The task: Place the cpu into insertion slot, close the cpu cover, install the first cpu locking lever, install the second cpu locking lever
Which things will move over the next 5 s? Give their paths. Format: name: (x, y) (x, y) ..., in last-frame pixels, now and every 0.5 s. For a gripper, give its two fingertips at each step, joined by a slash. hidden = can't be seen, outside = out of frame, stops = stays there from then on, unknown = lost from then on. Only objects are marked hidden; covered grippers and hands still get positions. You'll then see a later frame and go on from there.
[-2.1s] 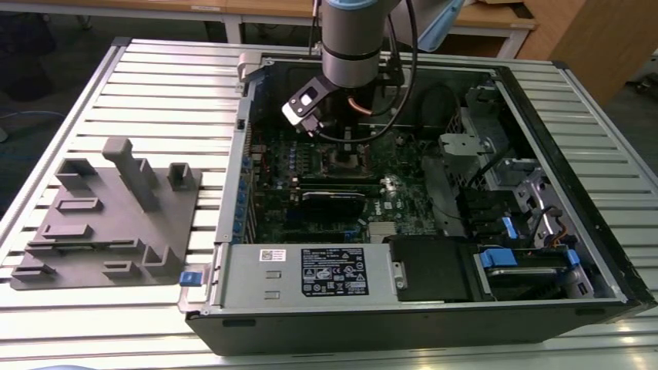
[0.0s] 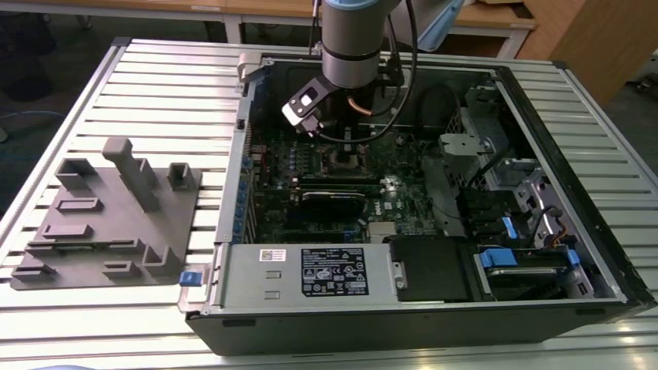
gripper: (343, 167)/(343, 167) (343, 167)/(343, 167) (344, 164)/(344, 164) (345, 161)/(345, 161) (345, 160)/(345, 160) (347, 160)/(347, 160) (347, 160)/(347, 160) (347, 160)/(347, 159) (347, 160)/(347, 159) (347, 158)/(347, 157) (348, 151)/(348, 151)

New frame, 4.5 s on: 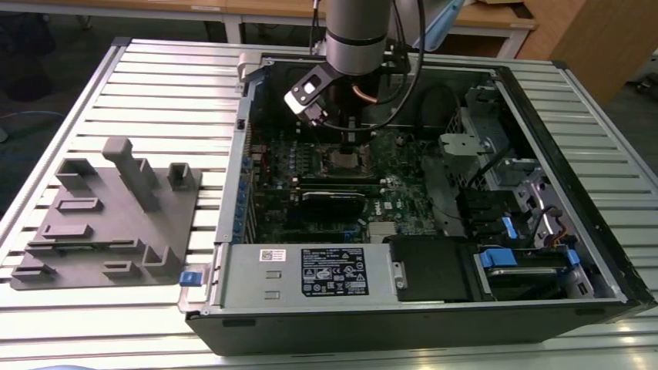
gripper: (347, 158)/(347, 157) (348, 151)/(348, 151) (349, 148)/(349, 148) (349, 148)/(349, 148) (349, 147)/(349, 146) (349, 146)/(349, 146) (351, 146)/(351, 146) (352, 146)/(352, 146) (352, 146)/(352, 146) (355, 146)/(355, 146) (359, 146)/(359, 146)

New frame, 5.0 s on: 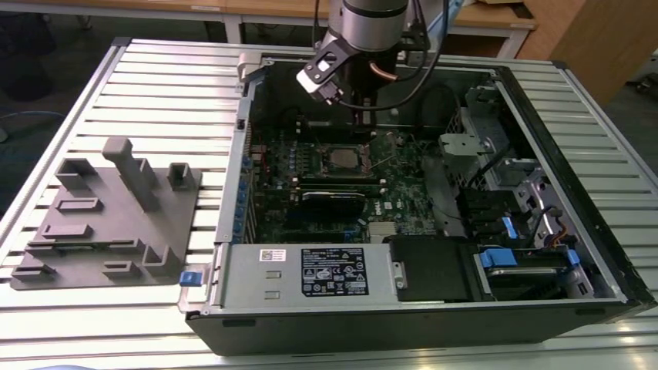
gripper: (359, 146)/(359, 146) (362, 146)/(362, 146) (362, 144)/(362, 144) (363, 144)/(363, 144) (368, 144)/(368, 144) (374, 144)/(374, 144) (382, 145)/(382, 144) (389, 145)/(389, 144) (395, 145)/(395, 144) (401, 145)/(401, 144) (404, 145)/(404, 144)

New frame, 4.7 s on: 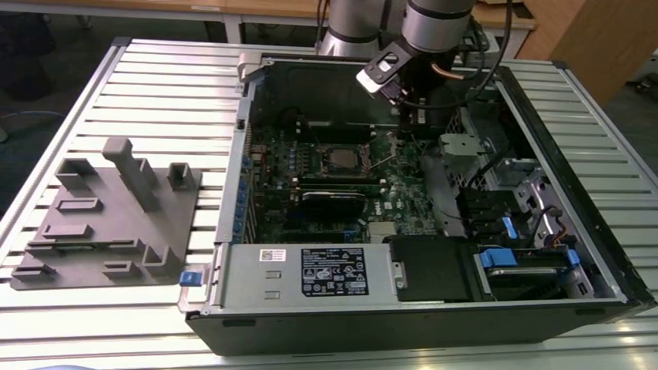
metal CPU socket cover: (381, 150) (381, 150) (381, 150) (381, 150) (381, 150) (381, 150) (381, 150) (381, 150) (379, 149) (373, 147) (367, 145)
gripper: (403, 145)/(403, 144) (405, 145)/(404, 144) (405, 145)/(405, 145) (406, 145)/(405, 145) (405, 148)/(405, 148) (404, 151)/(404, 151) (403, 153)/(403, 153) (403, 153)/(403, 153) (397, 153)/(397, 153) (388, 153)/(388, 152) (378, 153)/(378, 152)

